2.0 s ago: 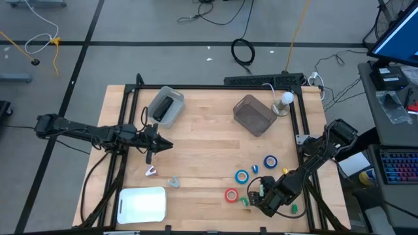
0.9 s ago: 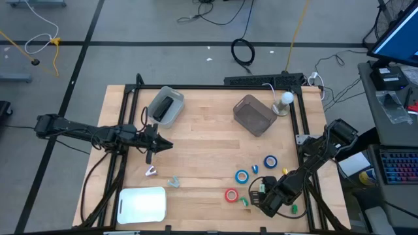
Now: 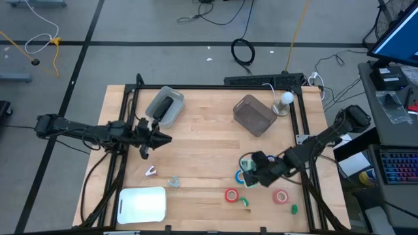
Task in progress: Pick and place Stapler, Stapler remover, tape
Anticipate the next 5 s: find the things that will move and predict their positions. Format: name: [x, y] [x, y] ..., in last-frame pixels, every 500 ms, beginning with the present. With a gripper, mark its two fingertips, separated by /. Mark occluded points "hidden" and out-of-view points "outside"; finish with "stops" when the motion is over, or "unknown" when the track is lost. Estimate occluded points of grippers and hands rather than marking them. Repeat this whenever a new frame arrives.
mint green stapler: [248, 173] [238, 160] [239, 156] [241, 155] [243, 153] [243, 150] [238, 148] [235, 148] [234, 148] [233, 147] [229, 146]
robot's left gripper: [172, 139]/[171, 141] [173, 134]/[172, 135] [193, 136]/[193, 138] [215, 137]/[215, 141] [225, 139]/[225, 147] [228, 139]/[228, 147] stops
robot's right gripper: [246, 179]/[250, 177] [240, 166]/[243, 164] [237, 160]/[239, 157] [242, 159]/[243, 156] [251, 155]/[251, 150] [253, 155]/[253, 150] [247, 153]/[247, 148] [244, 152]/[245, 147] [244, 154]/[244, 149] [243, 153]/[243, 148] [240, 154]/[241, 149]

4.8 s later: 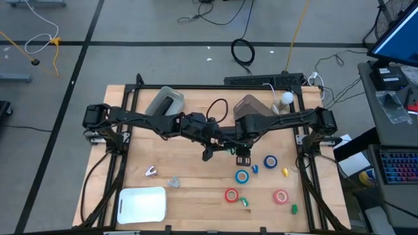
mint green stapler: [231, 147] [227, 146] [226, 145] [224, 146] [223, 146] [223, 148] [223, 148] [222, 148] [219, 147] [214, 143] [202, 128]
robot's left gripper: [228, 141]/[228, 150] [228, 138]/[227, 149] [220, 141]/[220, 151] [222, 139]/[222, 149] [222, 141]/[222, 151] [225, 139]/[225, 150] [225, 142]/[225, 149] [224, 143]/[223, 149] [217, 142]/[217, 147] [212, 137]/[213, 142] [210, 122]/[212, 126]
robot's right gripper: [241, 153]/[241, 148] [239, 154]/[239, 149] [238, 154]/[239, 150] [233, 153]/[234, 148] [234, 153]/[234, 148] [232, 154]/[232, 149] [231, 153]/[232, 149] [231, 154]/[232, 148] [235, 156]/[236, 147] [243, 146]/[244, 138] [252, 145]/[255, 139]

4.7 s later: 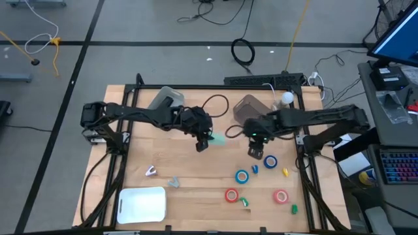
mint green stapler: [214, 138] [194, 121] [173, 103] [169, 101] [171, 103] [173, 104] [175, 105] stops
robot's left gripper: [212, 133]/[213, 138] [201, 111]/[203, 116] [172, 99]/[176, 102] [167, 101]/[172, 104] [169, 102]/[173, 105] [171, 103]/[175, 106] [172, 105]/[176, 108] [172, 108]/[177, 111] [172, 97]/[178, 102] [187, 116]/[189, 122] [197, 133]/[198, 140]
robot's right gripper: [251, 145]/[253, 138] [252, 144]/[255, 139] [252, 143]/[255, 138] [251, 142]/[254, 137] [251, 142]/[254, 137] [251, 142]/[254, 137] [251, 142]/[254, 137] [251, 142]/[254, 137] [251, 142]/[253, 137] [252, 141]/[254, 136] [263, 137]/[264, 131]

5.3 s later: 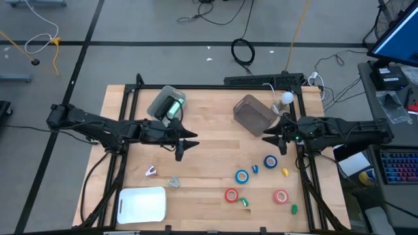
robot's right gripper: [262, 139]/[264, 133] [261, 144]/[261, 139] [260, 152]/[261, 147] [266, 166]/[266, 163] [261, 158]/[261, 157] [259, 149]/[259, 147] [267, 153]/[268, 150] [272, 159]/[273, 157] [275, 157]/[277, 154] [274, 158]/[280, 151] [273, 159]/[280, 150]

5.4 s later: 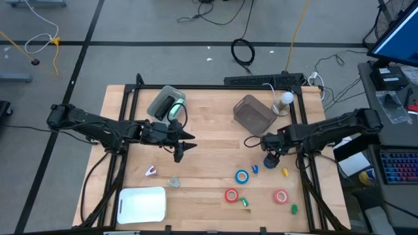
dark blue tape roll: [270, 162] [270, 162] [263, 155] [256, 148] [248, 141] [241, 135] [234, 130] [232, 126] [231, 127] stops
robot's left gripper: [195, 138]/[197, 145] [195, 138]/[197, 145] [195, 138]/[197, 145] [195, 138]/[197, 145] [197, 137]/[199, 143] [210, 134]/[211, 141] [222, 131]/[221, 137] [229, 129]/[229, 137] [228, 128]/[229, 136] [228, 130]/[229, 136] [229, 133]/[229, 134]
robot's right gripper: [272, 160]/[279, 150] [273, 160]/[281, 152] [275, 159]/[280, 153] [276, 158]/[277, 158] [246, 139]/[247, 138] [231, 126]/[232, 125] [228, 124]/[229, 123] [229, 123]/[229, 123] [228, 125]/[228, 125] stops

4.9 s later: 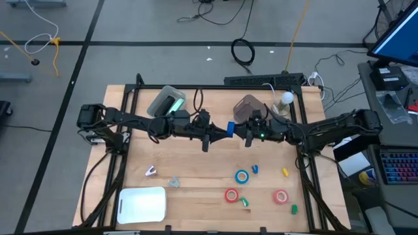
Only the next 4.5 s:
dark blue tape roll: [231, 129] [228, 133] [198, 140] [169, 162] hidden hidden hidden hidden hidden hidden
robot's left gripper: [229, 133]/[229, 134] [226, 136]/[226, 137] [197, 134]/[197, 135] [170, 165]/[171, 165] [143, 196]/[144, 197] [136, 204]/[137, 204] [134, 202]/[135, 203] [134, 199]/[135, 199] [135, 200]/[136, 201] [134, 199]/[138, 202]
robot's right gripper: [228, 127]/[228, 126] [227, 131]/[228, 130] [232, 134]/[233, 131] [236, 131]/[236, 128] [238, 123]/[239, 120] stops

